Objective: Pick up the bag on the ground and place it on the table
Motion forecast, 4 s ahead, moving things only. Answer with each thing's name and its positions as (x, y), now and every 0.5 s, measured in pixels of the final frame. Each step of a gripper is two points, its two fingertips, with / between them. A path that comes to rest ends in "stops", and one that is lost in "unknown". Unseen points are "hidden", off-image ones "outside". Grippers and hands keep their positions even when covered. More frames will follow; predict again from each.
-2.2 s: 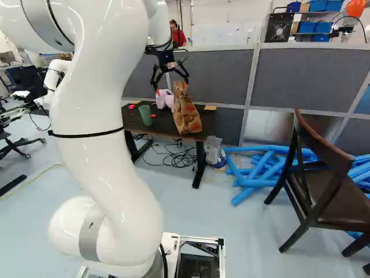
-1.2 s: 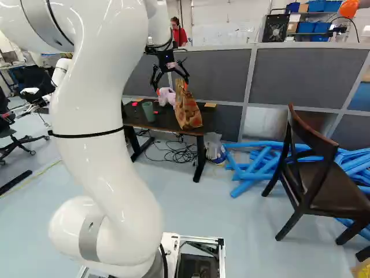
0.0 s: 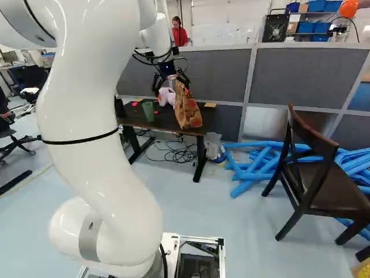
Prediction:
black two-finger gripper with orange tips: (160, 100)/(187, 94) (160, 105)/(188, 98) (161, 110)/(189, 103) (161, 116)/(190, 108) (161, 123)/(189, 114) (161, 129)/(189, 120) (160, 135)/(189, 126) (160, 137)/(189, 129) (160, 140)/(188, 131)

